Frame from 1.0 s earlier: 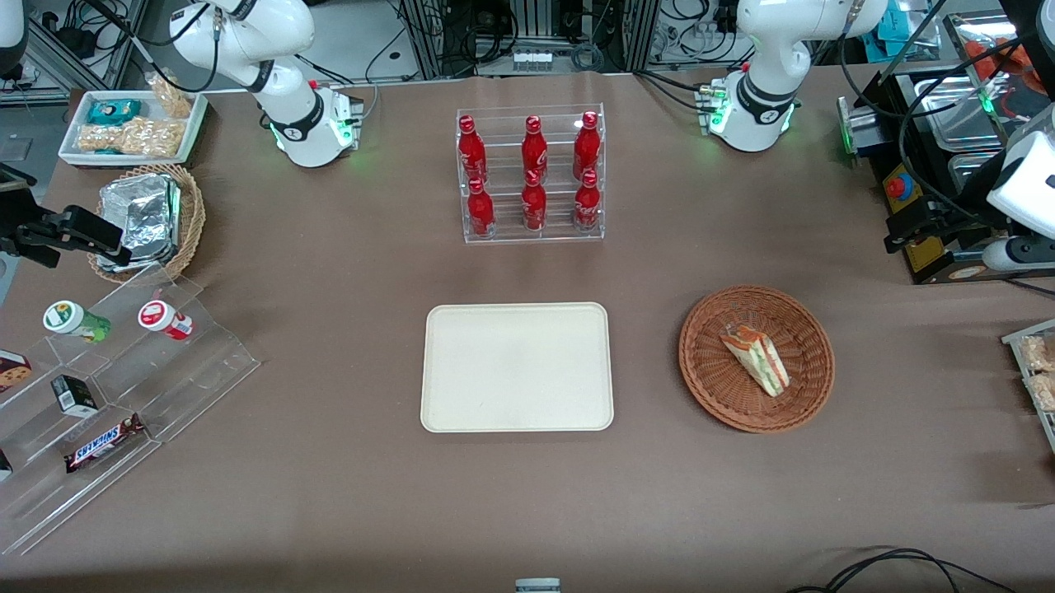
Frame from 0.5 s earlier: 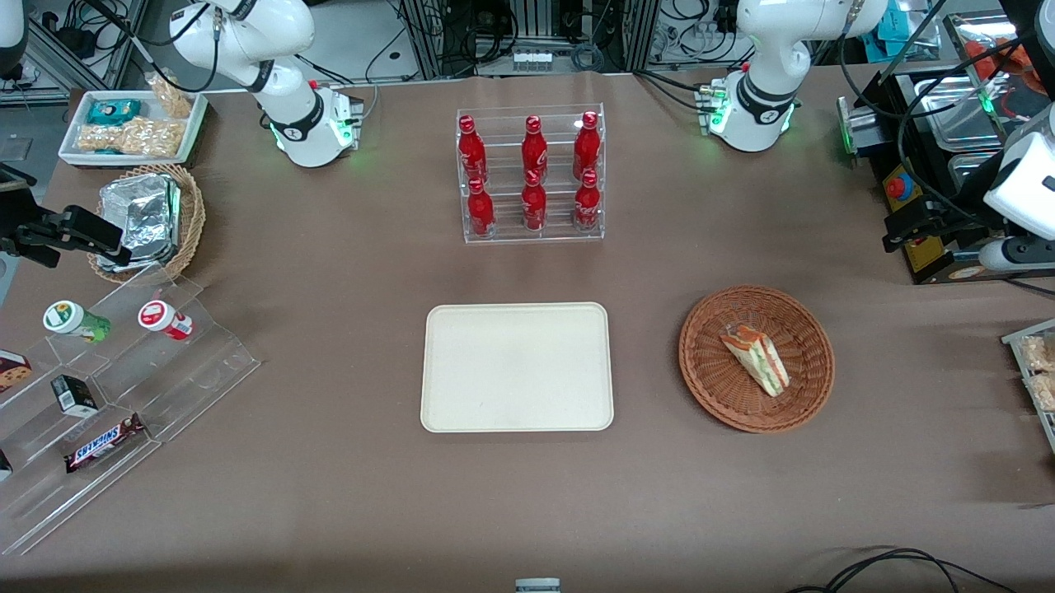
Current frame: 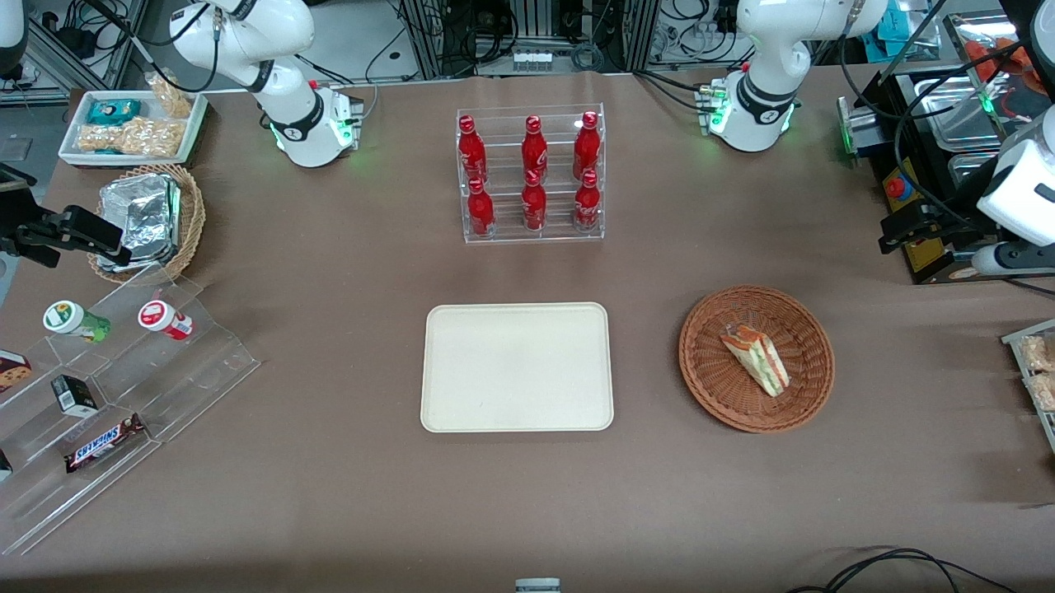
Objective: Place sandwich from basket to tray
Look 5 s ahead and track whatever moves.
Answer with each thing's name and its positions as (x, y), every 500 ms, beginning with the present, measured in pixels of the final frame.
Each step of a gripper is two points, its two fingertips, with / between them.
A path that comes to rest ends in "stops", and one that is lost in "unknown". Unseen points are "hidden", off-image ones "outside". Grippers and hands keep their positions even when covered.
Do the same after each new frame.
wedge sandwich: (757, 359) (757, 359) (757, 359) (757, 359) (757, 359) (755, 357) (709, 344) (597, 367) (522, 371) (514, 374) (511, 372)
gripper: (884, 248)/(951, 244) (822, 268)/(881, 267) (767, 315)/(814, 306) (753, 344)/(785, 314) (748, 360)/(774, 329) (758, 351)/(765, 342) (715, 337)/(720, 333) (592, 354)/(598, 353) (522, 352)/(528, 352) (515, 357)/(521, 357) (502, 357)/(524, 355)

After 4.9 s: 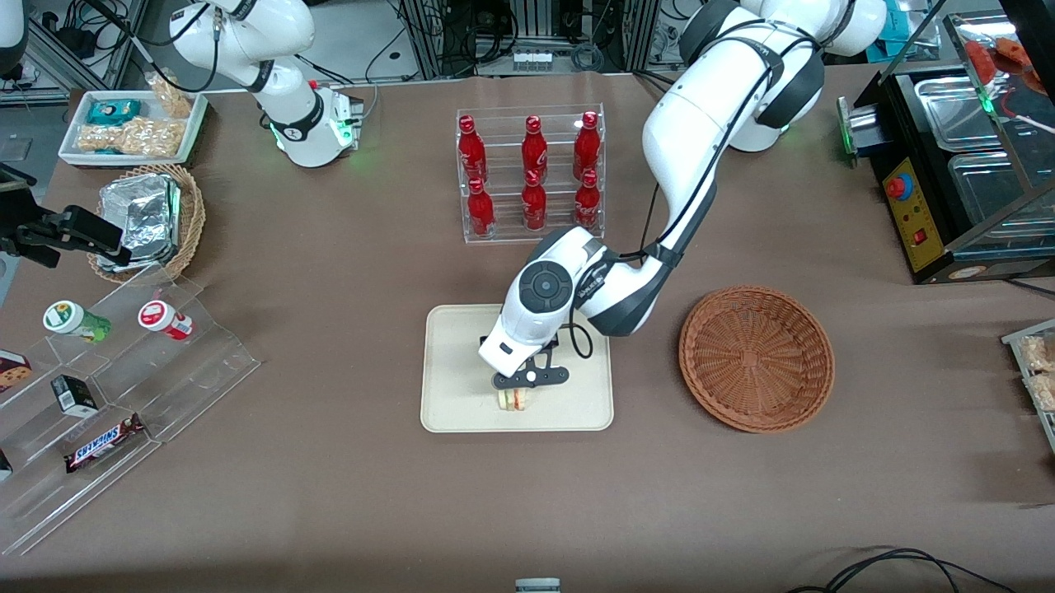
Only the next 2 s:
gripper: (504, 357)/(523, 355) (514, 333)/(566, 327) (638, 308)/(695, 293) (768, 281)/(828, 270) (851, 256)/(918, 252)

